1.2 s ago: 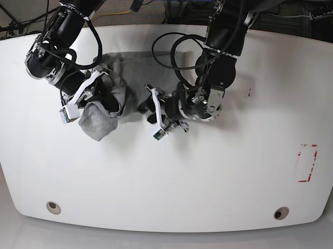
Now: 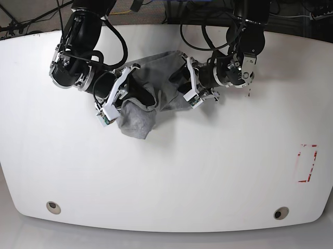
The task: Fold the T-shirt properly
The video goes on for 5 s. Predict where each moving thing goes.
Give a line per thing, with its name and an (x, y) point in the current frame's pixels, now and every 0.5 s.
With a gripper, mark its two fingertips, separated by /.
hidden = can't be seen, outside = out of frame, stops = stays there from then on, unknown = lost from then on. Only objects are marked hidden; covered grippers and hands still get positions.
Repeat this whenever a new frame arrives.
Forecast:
grey T-shirt with black lettering: (152, 91) (157, 89) (171, 90) (174, 90) (174, 90) (174, 89) (173, 89) (174, 94) (184, 106) (196, 111) (200, 114)
robot's left gripper: (181, 88)/(174, 80) (183, 88)/(175, 80) (209, 106)/(200, 99) (248, 114)/(237, 109) (263, 112)/(252, 107) (220, 109)/(210, 101) (199, 92)/(190, 84) (206, 101)/(198, 94) (216, 130)/(208, 122) (230, 145)/(221, 136) (217, 120)/(204, 110)
robot's right gripper: (150, 105)/(147, 107) (176, 85)/(166, 97) (189, 72)/(174, 93) (183, 77)/(170, 95) (204, 61)/(192, 78) (171, 98)/(156, 112) (139, 112)/(132, 117) (128, 112)/(121, 116) (147, 88)/(141, 93) (196, 77)/(190, 84) (181, 81)/(176, 88)

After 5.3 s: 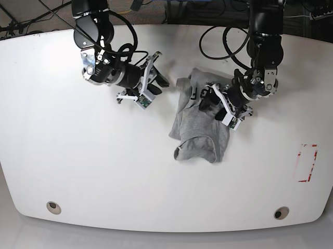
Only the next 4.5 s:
grey T-shirt with black lettering: (202, 115) (272, 113) (313, 105) (322, 100) stops
robot's left gripper: (220, 116)/(207, 109) (289, 117)/(276, 113) outside/(322, 99) outside/(326, 110) (284, 123)/(267, 118) (257, 79)/(240, 74) (250, 24)/(232, 19) outside outside (236, 2)/(223, 2)
robot's right gripper: (169, 87)/(163, 93) (152, 95)/(146, 100) (148, 95)/(142, 101) (124, 102)/(117, 108) (95, 119)/(87, 122) (91, 79)/(83, 81) (82, 31)/(74, 32) outside outside (120, 4)/(114, 4)

